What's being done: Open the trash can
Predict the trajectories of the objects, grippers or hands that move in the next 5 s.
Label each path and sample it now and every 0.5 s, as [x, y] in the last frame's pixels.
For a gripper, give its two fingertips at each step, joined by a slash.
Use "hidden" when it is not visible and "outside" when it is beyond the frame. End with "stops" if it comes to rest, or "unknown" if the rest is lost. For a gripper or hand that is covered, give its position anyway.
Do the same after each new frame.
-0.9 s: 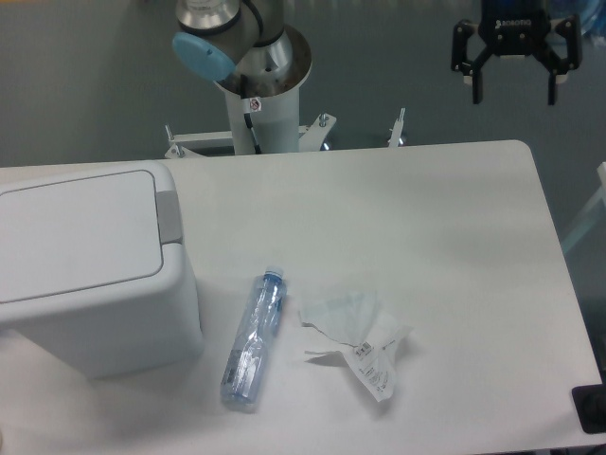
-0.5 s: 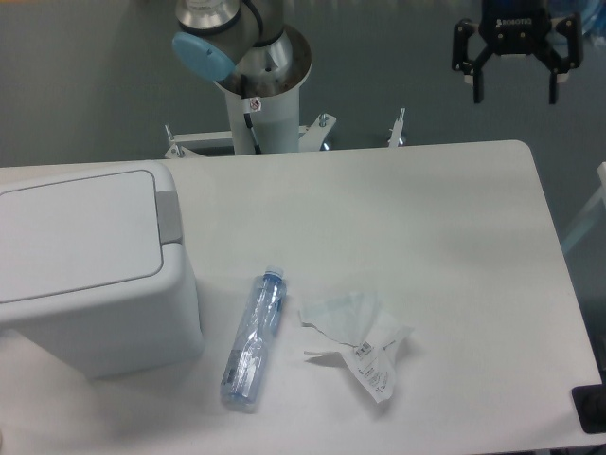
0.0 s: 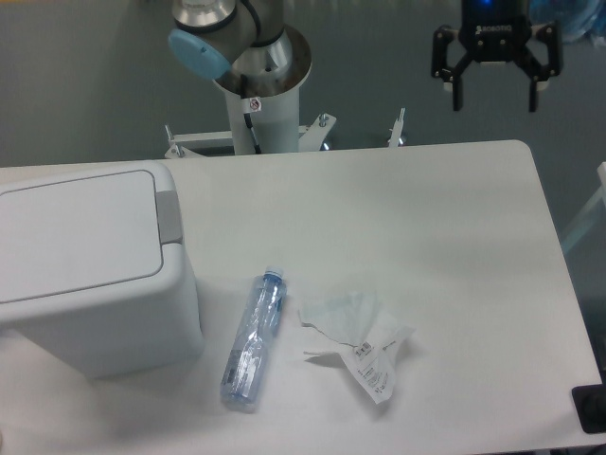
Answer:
white trash can lid: [78, 235] [78, 235] [78, 235] [78, 235] [78, 235] [78, 235] [78, 235] [78, 235] [78, 235] [78, 235] [69, 225]
gripper: [530, 111]/[460, 110] [480, 123]/[407, 125] [384, 159]/[312, 154] [316, 183]/[245, 169] [268, 219]/[198, 200] [244, 238]/[176, 217] [236, 240]/[169, 220] stops

